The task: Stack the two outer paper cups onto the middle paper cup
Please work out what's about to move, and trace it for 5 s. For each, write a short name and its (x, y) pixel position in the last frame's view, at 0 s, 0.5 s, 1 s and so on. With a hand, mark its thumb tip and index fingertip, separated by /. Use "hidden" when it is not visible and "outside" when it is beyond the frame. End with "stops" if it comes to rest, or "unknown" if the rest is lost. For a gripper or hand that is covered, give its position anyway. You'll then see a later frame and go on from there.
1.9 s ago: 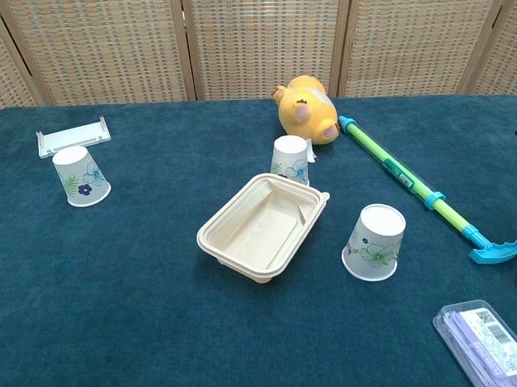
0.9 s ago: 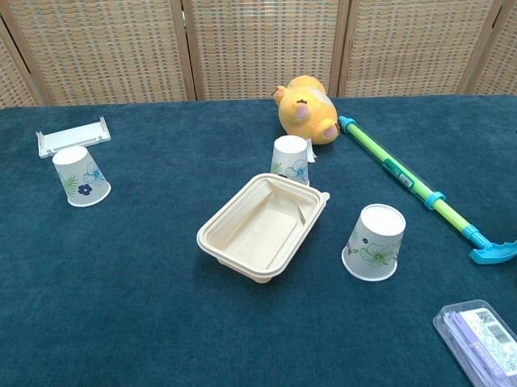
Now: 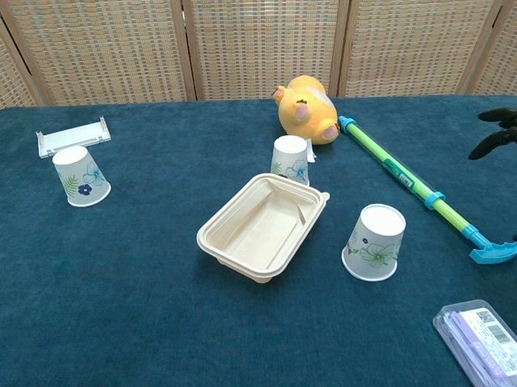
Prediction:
white paper cup with green flower: (374, 243) (374, 243) (374, 243) (373, 247) (375, 245) (373, 212) (361, 134) (335, 119) (304, 122) (286, 121) (289, 120)
right robot hand: (514, 239)/(470, 158) (453, 251)/(416, 183) (422, 262)/(387, 199) (403, 260)/(378, 209) (397, 252)/(379, 207) (394, 218)/(379, 175) (380, 139)/(370, 96) (351, 124)/(344, 83) (319, 125)/(312, 88) (300, 124)/(294, 89) (306, 128)/(301, 89)

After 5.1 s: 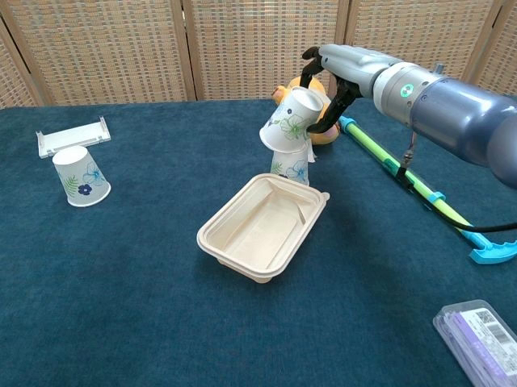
white paper cup with green flower: (291, 120) (300, 114) (306, 125) (299, 141) (291, 151) (288, 156) stops
white paper cup with blue flowers and fern: (82, 177) (82, 177) (82, 177) (82, 177) (82, 177) (82, 177) (82, 177) (82, 177) (82, 177) (81, 180) (95, 163)
left robot hand: outside outside outside outside outside outside outside (19, 154)/(41, 113) (48, 170)/(71, 134) (58, 178)/(70, 150) (74, 161)/(85, 132)
right robot hand: (308, 129)/(303, 90) (317, 123)/(312, 82) (323, 133)/(316, 94) (331, 148)/(318, 101) (359, 153)/(336, 87) (448, 181)/(415, 90) (515, 214)/(495, 118) outside outside outside outside

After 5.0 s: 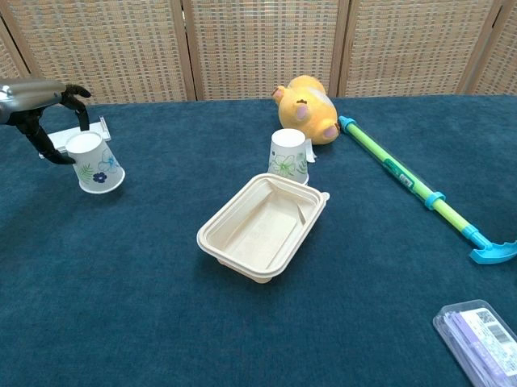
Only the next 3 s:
white paper cup with blue flowers and fern: (95, 163) (196, 98) (270, 100) (280, 113) (286, 146) (288, 155) (288, 155)
left robot hand: (74, 161)/(85, 132) (174, 97)/(183, 62) (251, 99)/(260, 65) (271, 110)/(280, 78) (275, 121)/(287, 89) (238, 119)/(257, 60) (178, 120)/(202, 29)

